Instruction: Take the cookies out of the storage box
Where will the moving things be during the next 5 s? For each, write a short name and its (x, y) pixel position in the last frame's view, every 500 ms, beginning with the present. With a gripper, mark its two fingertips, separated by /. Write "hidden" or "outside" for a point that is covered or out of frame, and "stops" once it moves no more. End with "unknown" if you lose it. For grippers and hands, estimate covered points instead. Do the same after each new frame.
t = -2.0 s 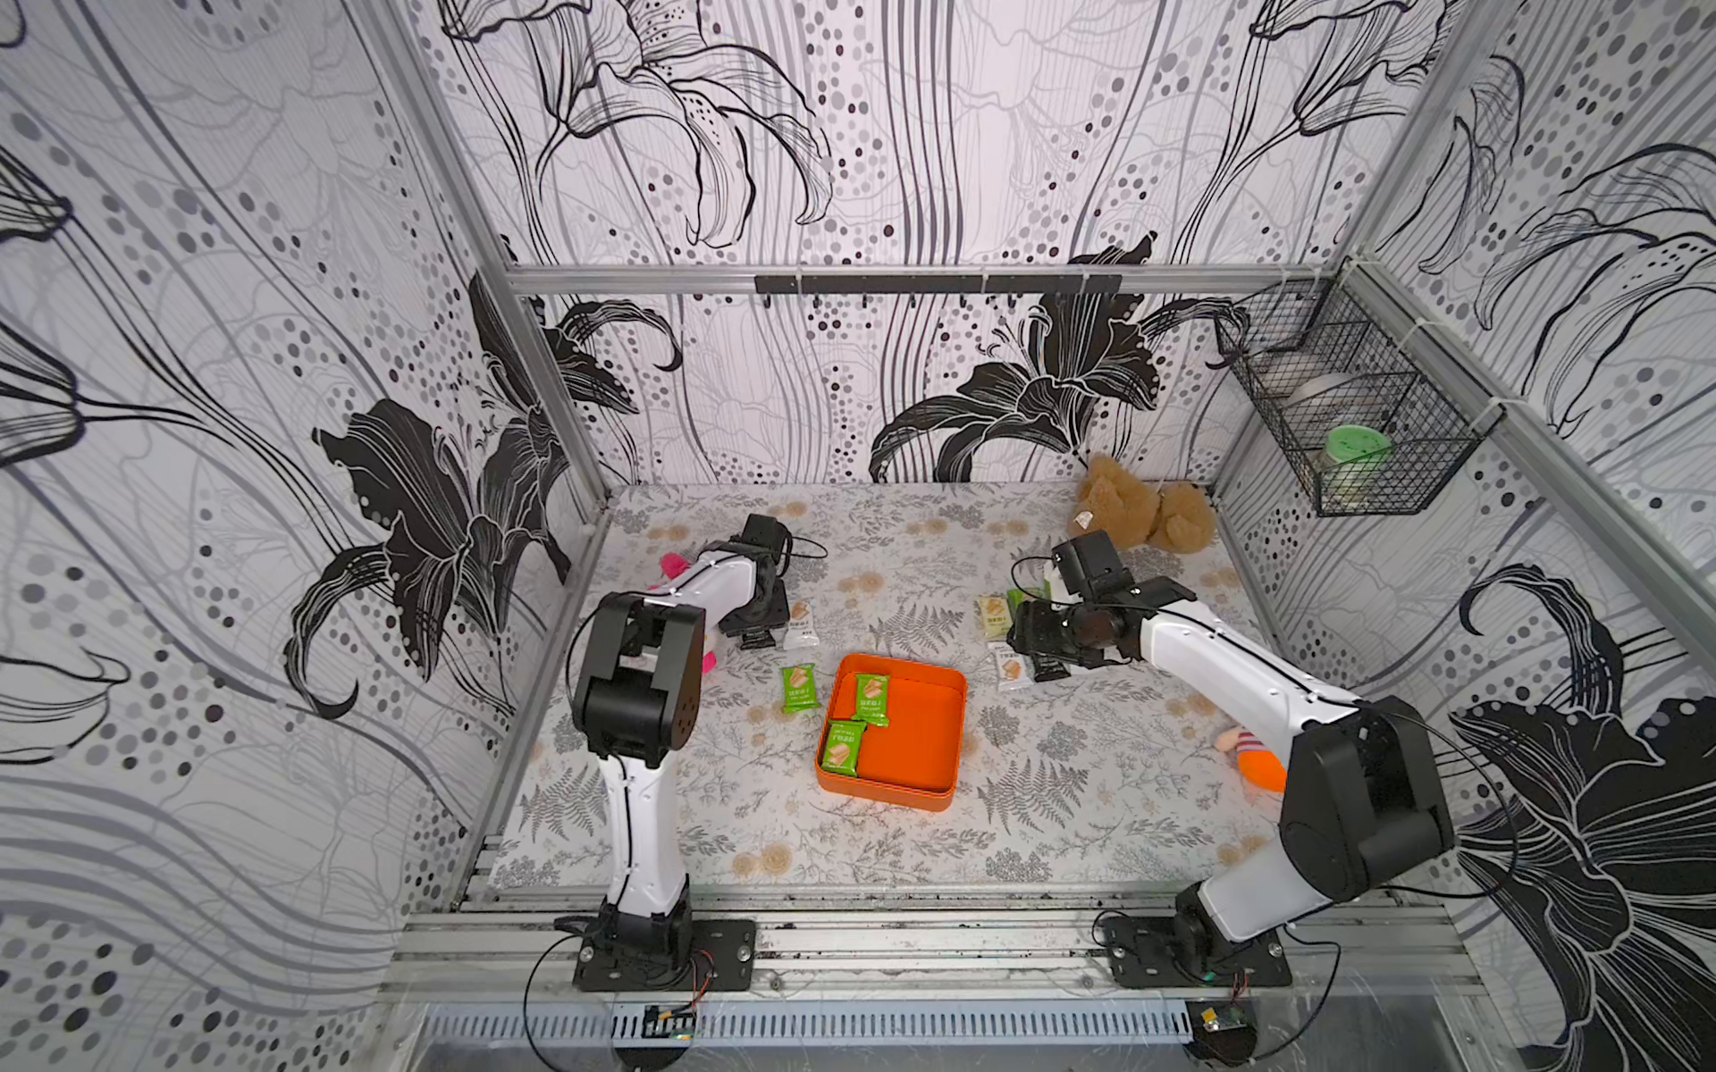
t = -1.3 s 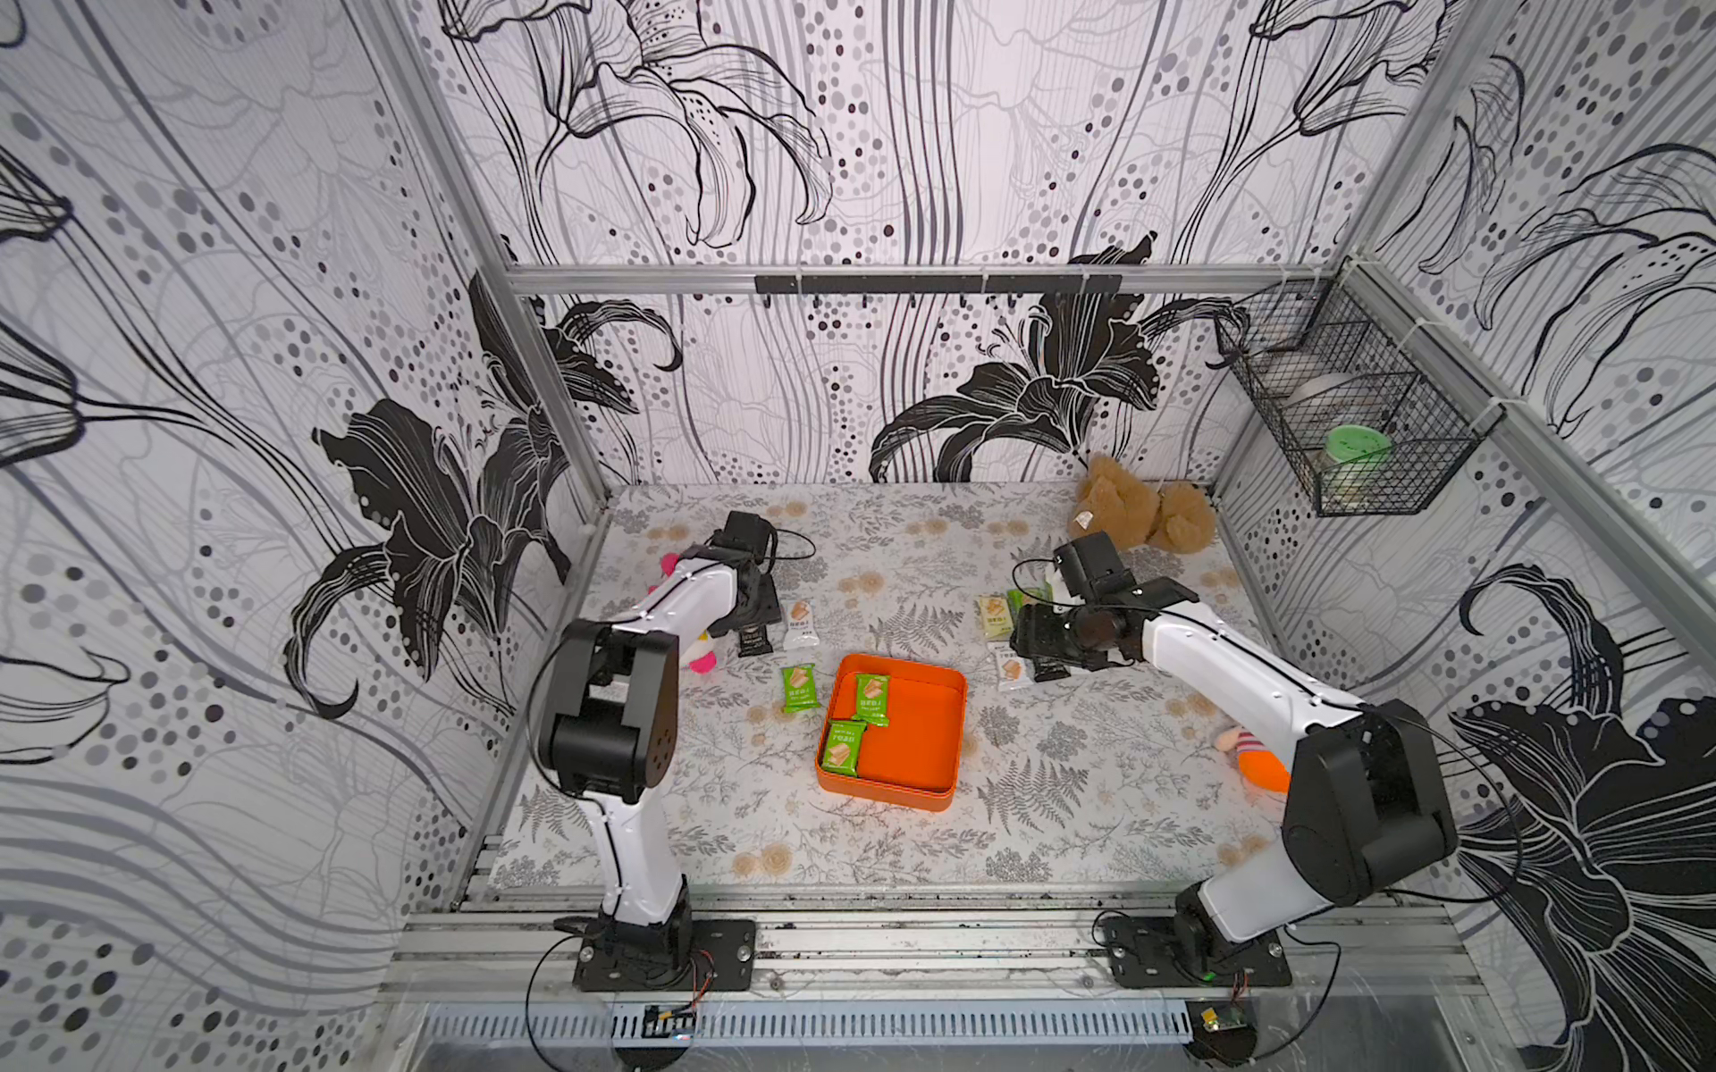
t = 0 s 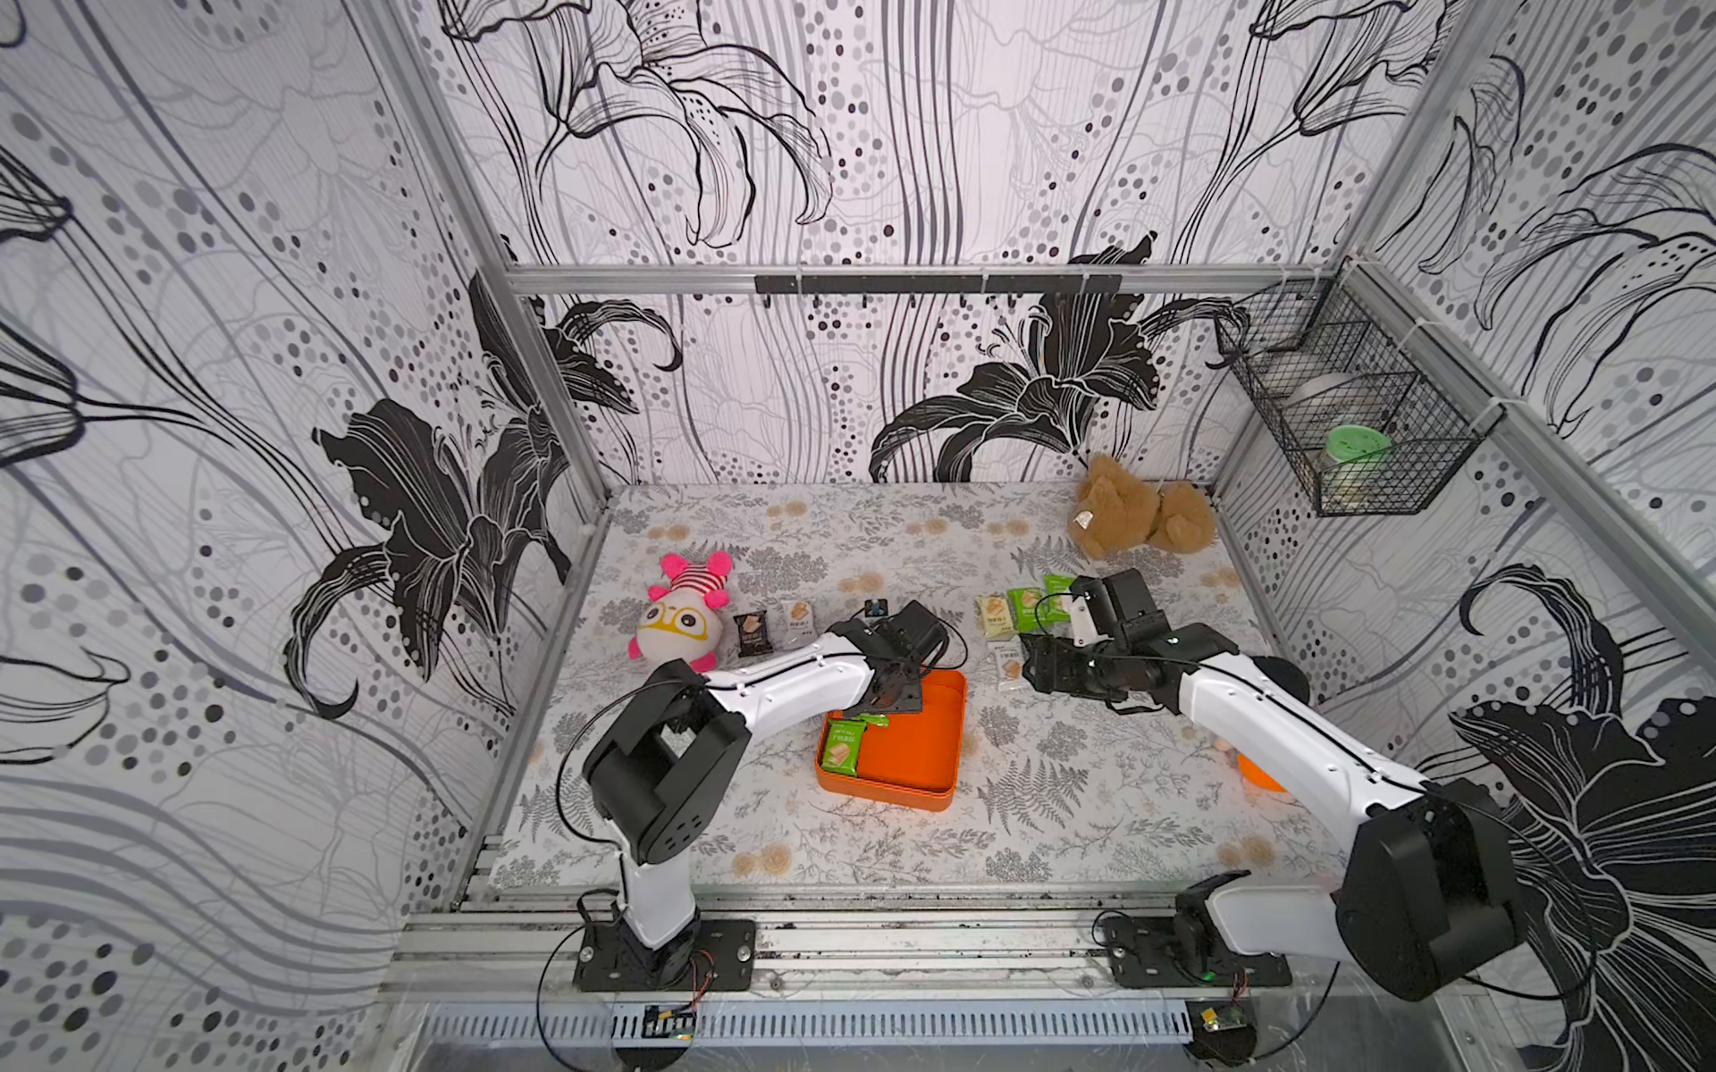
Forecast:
green cookie packet: (871, 705) (865, 710) (863, 710) (864, 710) (863, 710) (832, 707) (802, 705) (775, 702) (748, 699) (748, 697) hidden
left gripper: (861, 710)/(896, 710) (854, 709)/(886, 709) (850, 705)/(882, 705) (850, 708)/(883, 708) (847, 708)/(878, 707) (816, 708)/(847, 703) (786, 708)/(815, 699) (759, 709)/(790, 701) (732, 710)/(764, 702) (727, 708)/(767, 697) (772, 708)/(812, 697)

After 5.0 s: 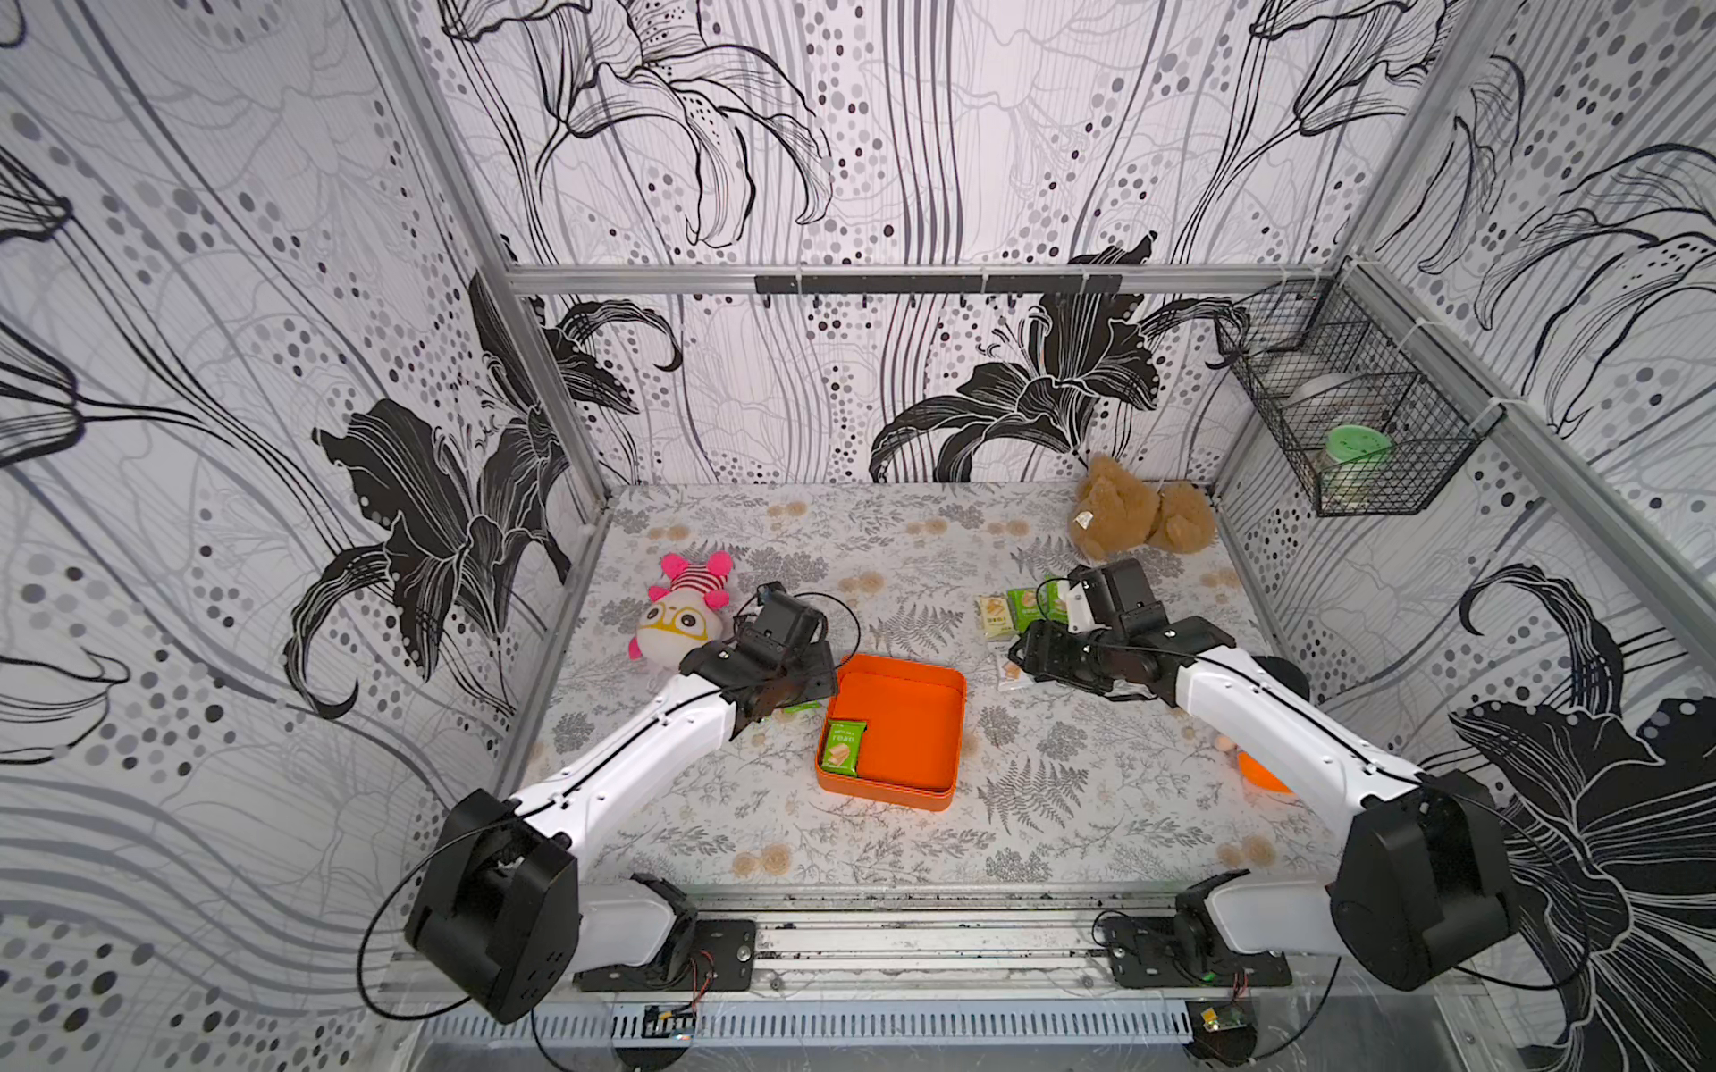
left gripper: (772, 708)/(812, 697) (828, 758)/(866, 758) stops

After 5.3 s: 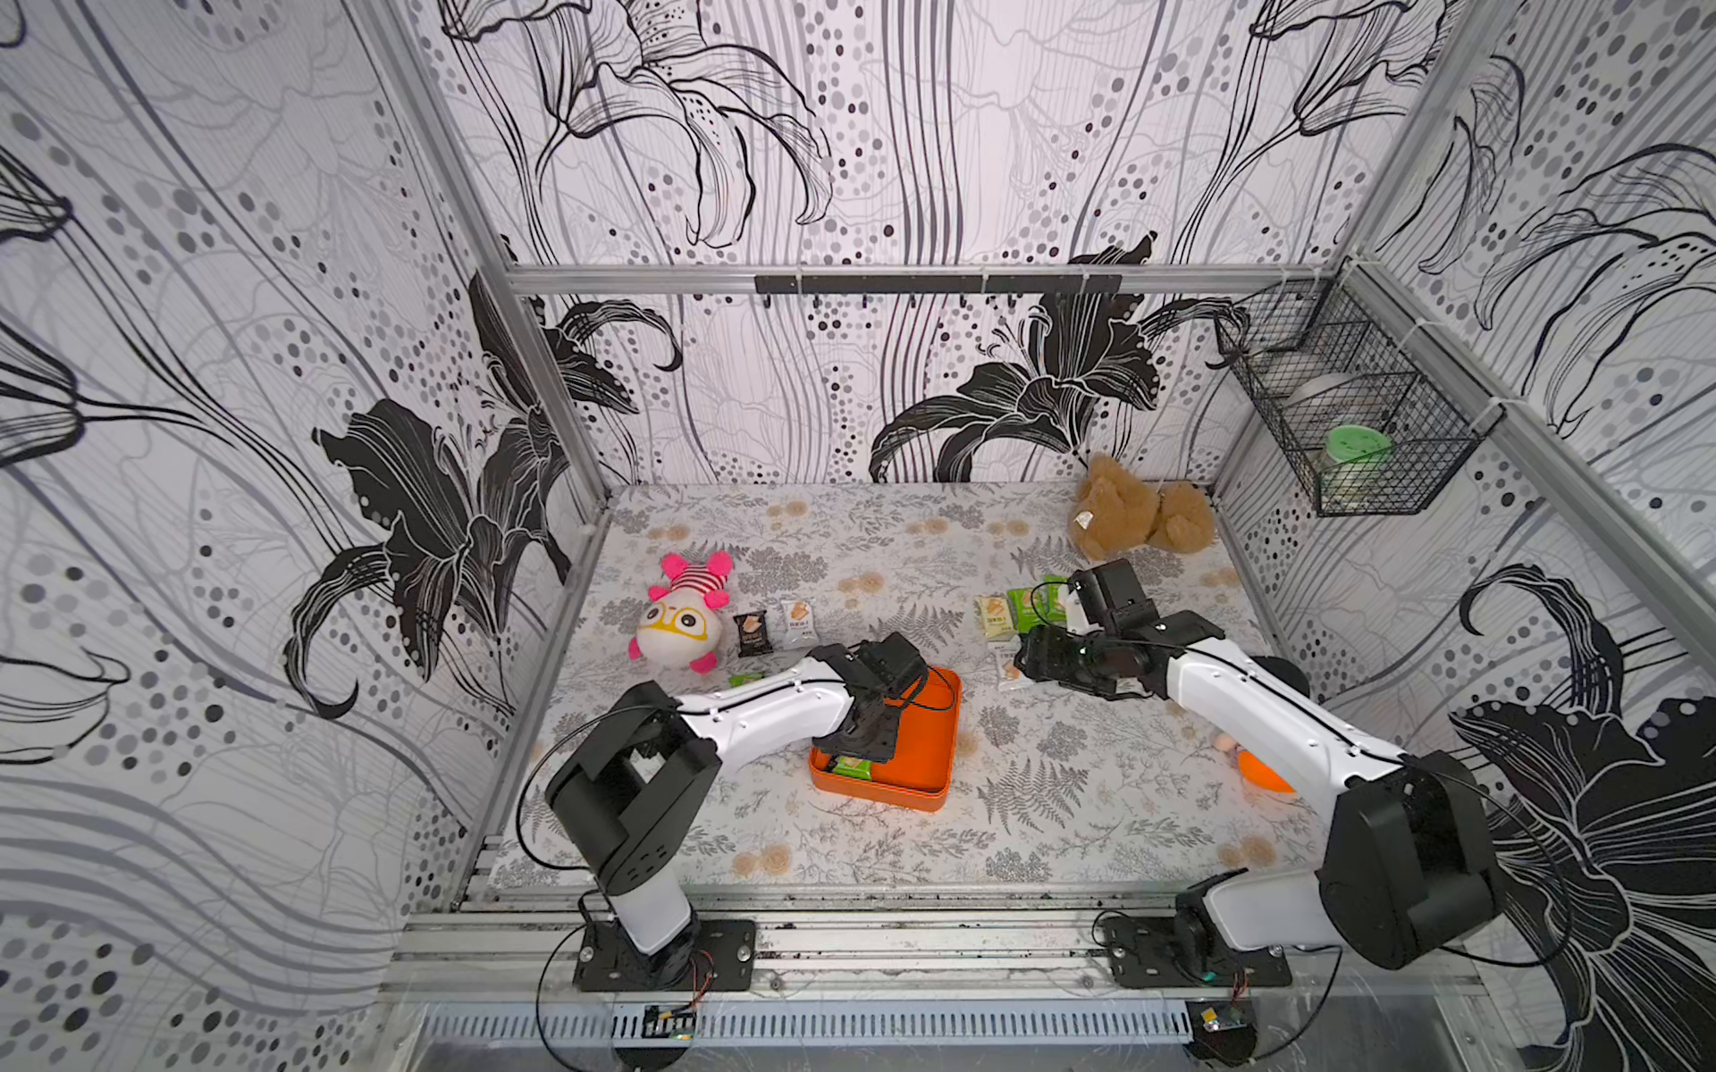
green cookie packet: (853, 761) (828, 721) (784, 709) (728, 717) (694, 721) hidden hidden hidden hidden hidden hidden
left gripper: (842, 753)/(871, 761) (815, 717)/(845, 717) (769, 707)/(800, 702) (711, 716)/(744, 705) (699, 720)/(735, 708) (757, 717)/(795, 710) (816, 714)/(855, 712) (838, 732)/(876, 735) (838, 748)/(871, 755) (841, 749)/(870, 757) (837, 730)/(866, 736)

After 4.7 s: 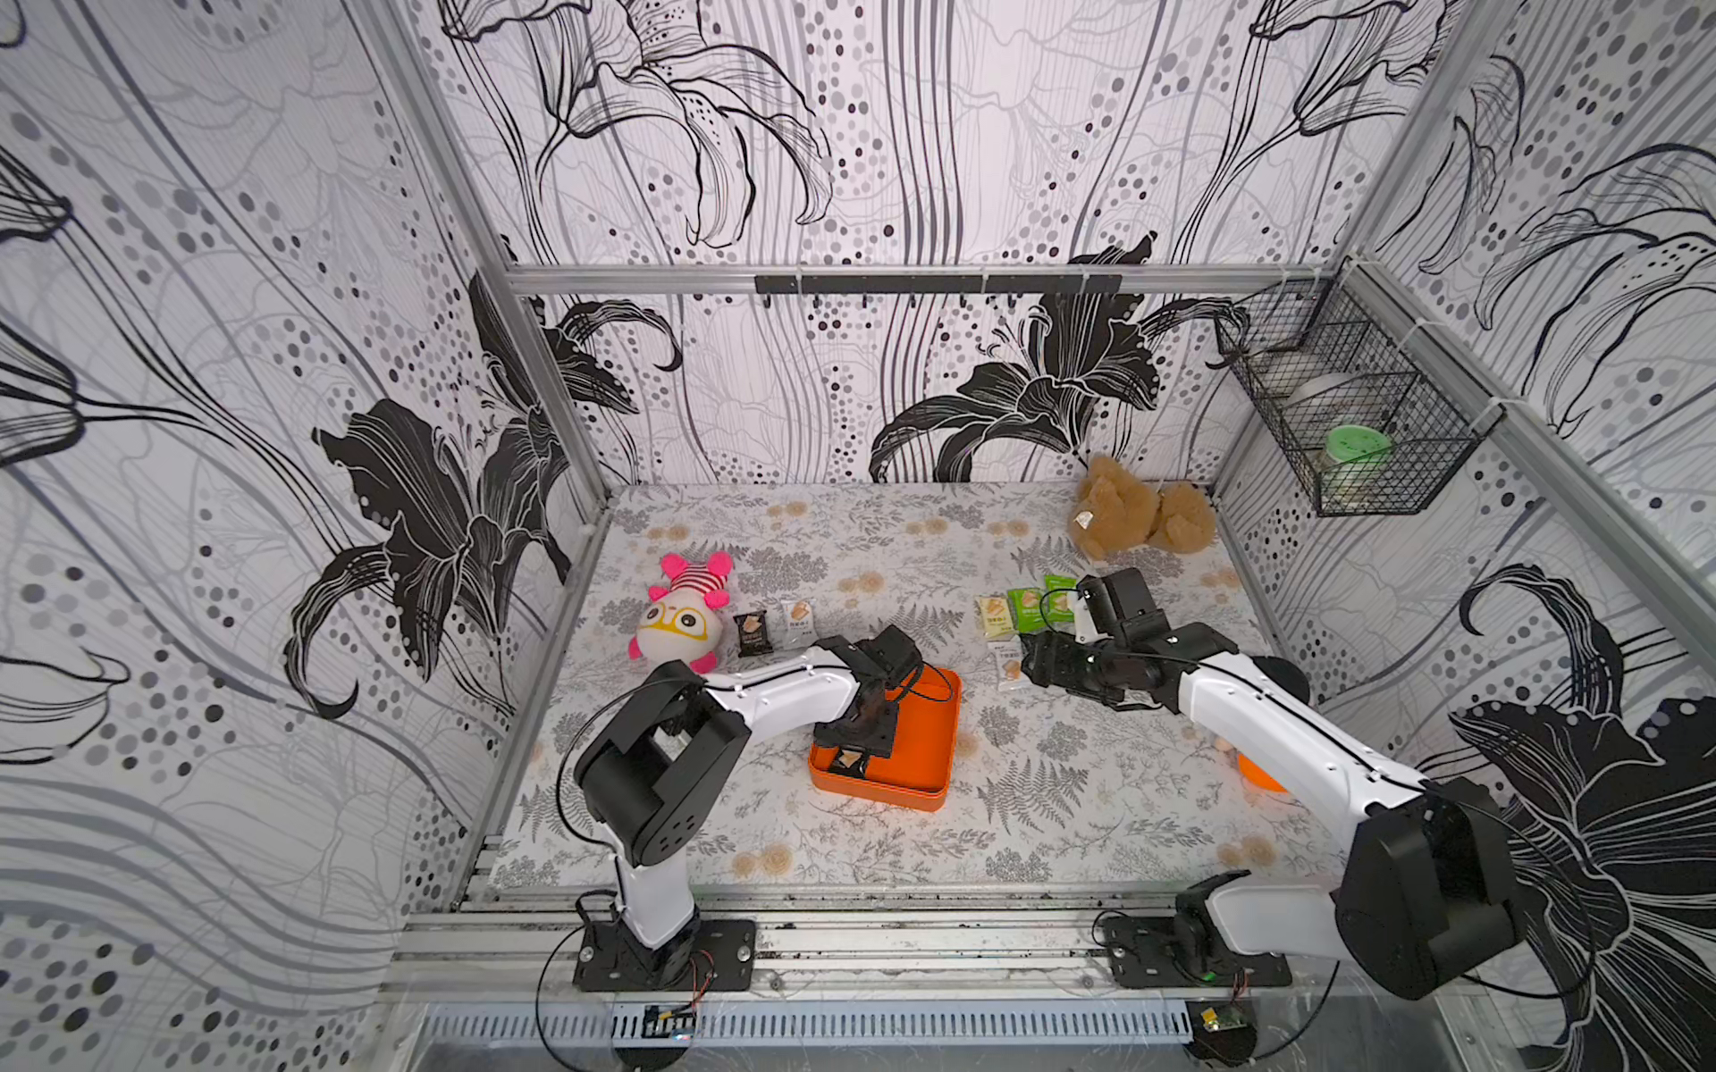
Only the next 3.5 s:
black cookie packet: (853, 753) (845, 723) (838, 692) (769, 729) (767, 769) stops
left gripper: (842, 748)/(871, 756) (833, 718)/(863, 723) (825, 689)/(854, 690) (753, 729)/(786, 724) (751, 766)/(783, 758) (743, 769)/(788, 758) (689, 710)/(747, 699) (635, 651)/(705, 641)
right gripper: (1024, 670)/(1030, 649) (1030, 675)/(1034, 652) (1036, 680)/(1039, 656) (1038, 681)/(1040, 657) (1040, 681)/(1043, 657) (1064, 689)/(1067, 662) (1091, 685)/(1102, 657) (1118, 681)/(1137, 651)

